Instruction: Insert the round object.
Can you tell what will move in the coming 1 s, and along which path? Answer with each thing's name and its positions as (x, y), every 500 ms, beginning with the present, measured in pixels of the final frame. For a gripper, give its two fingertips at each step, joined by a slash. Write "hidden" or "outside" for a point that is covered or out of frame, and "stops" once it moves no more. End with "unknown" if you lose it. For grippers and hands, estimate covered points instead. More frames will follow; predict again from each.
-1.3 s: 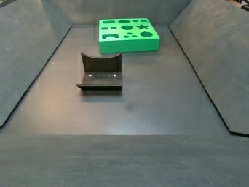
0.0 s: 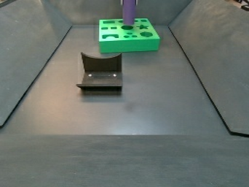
purple cylinder: (129, 11) (129, 15) (126, 19)
robot gripper: (122, 5)/(137, 5) (121, 9)/(136, 9) (119, 13)/(133, 13)

